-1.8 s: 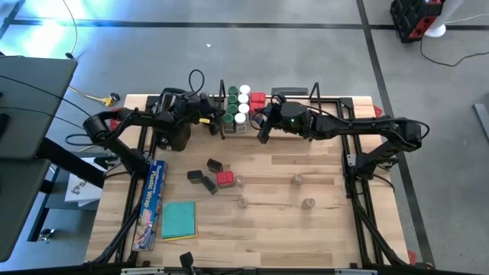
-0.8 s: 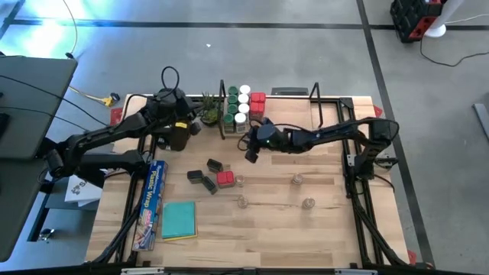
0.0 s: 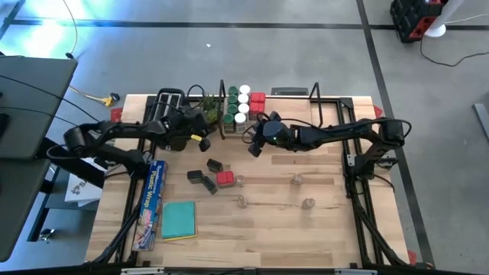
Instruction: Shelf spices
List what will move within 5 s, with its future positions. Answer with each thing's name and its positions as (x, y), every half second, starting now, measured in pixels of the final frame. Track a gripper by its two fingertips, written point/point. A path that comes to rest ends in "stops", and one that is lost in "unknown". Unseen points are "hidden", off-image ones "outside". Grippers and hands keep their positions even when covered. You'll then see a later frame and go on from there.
robot's left gripper: (215, 129)/(215, 129) (222, 130)/(222, 130) (225, 129)/(225, 129) stops

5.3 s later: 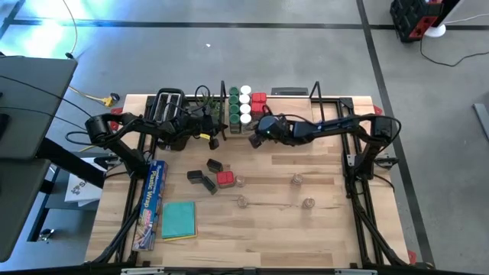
red spice tin: (225, 180) (225, 180) (225, 180) (225, 180) (225, 180) (225, 180) (225, 180) (225, 180) (225, 180) (239, 164) (257, 144)
robot's left gripper: (227, 126)/(227, 126) (227, 126)/(227, 126) (227, 126)/(227, 126) (227, 126)/(227, 126) (228, 125)/(228, 125) (224, 122)/(224, 122) (213, 125)/(213, 125) (204, 133)/(204, 133) stops
robot's right gripper: (254, 129)/(259, 125) (249, 130)/(254, 126) (244, 144)/(247, 139) (245, 135)/(249, 130) (243, 140)/(247, 135) (263, 131)/(266, 125) (243, 170)/(244, 162) (224, 184)/(223, 171) (224, 186)/(223, 169) (223, 181)/(223, 171) (252, 150)/(253, 139)

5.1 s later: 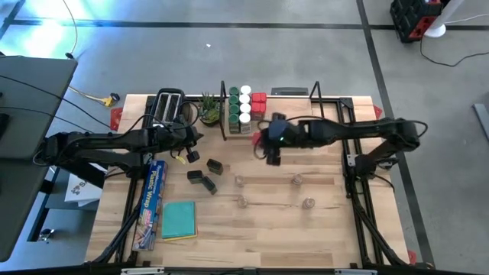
red spice tin: (261, 141) (260, 130) (260, 123) stops
robot's right gripper: (259, 144)/(261, 134) (257, 128)/(259, 119) (256, 127)/(259, 114) (261, 128)/(265, 114) (264, 137)/(265, 133) (265, 134)/(266, 131) (260, 140)/(261, 138) (252, 170)/(252, 169) (261, 177)/(264, 162) (235, 183)/(241, 168) (237, 182)/(241, 171)

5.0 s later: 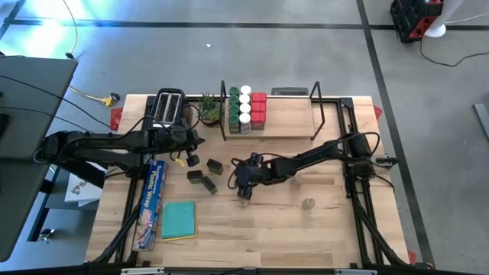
robot's left gripper: (204, 140)/(204, 140) (203, 141)/(203, 141) (204, 141)/(204, 141) (213, 140)/(213, 140) (217, 145)/(217, 145) (217, 144)/(217, 144) (217, 144)/(217, 144) (217, 144)/(217, 144) (217, 144)/(217, 144) (217, 147)/(217, 147) (217, 151)/(217, 151)
robot's right gripper: (237, 182)/(241, 171) (242, 173)/(244, 166) (276, 122)/(280, 114) (272, 102)/(276, 97) (268, 108)/(271, 102) (267, 104)/(271, 98) (268, 105)/(272, 98) (272, 104)/(277, 93) (264, 169)/(262, 153) (244, 205)/(238, 191) (244, 211)/(237, 198)

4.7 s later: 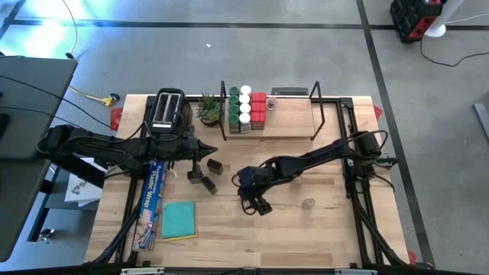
clear spice jar: hidden hidden (259, 147) (265, 132) (272, 112) (270, 110) stops
robot's right gripper: (245, 209)/(238, 195) (243, 210)/(237, 198) (251, 192)/(249, 184) (274, 129)/(277, 121) (269, 117)/(274, 111) (267, 112)/(272, 106) (267, 113)/(272, 106) (272, 109)/(279, 100) (269, 121)/(271, 118) (271, 122)/(273, 119) (292, 172)/(292, 169)

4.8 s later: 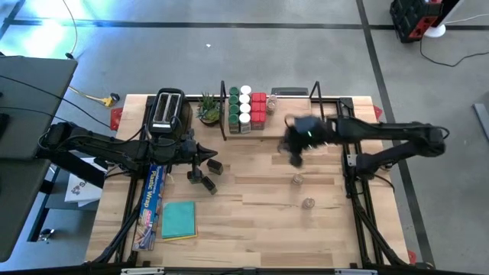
clear spice jar: (297, 180) hidden hidden hidden hidden hidden hidden hidden (270, 118) stops
robot's right gripper: (279, 147)/(279, 143) (296, 179)/(298, 169) (296, 187)/(299, 173) (283, 174)/(285, 167) (270, 128)/(274, 123) (266, 123)/(272, 114) (277, 133)/(283, 123) (272, 136)/(275, 130) (272, 126)/(274, 123) (287, 162)/(287, 158) (315, 215)/(316, 211)

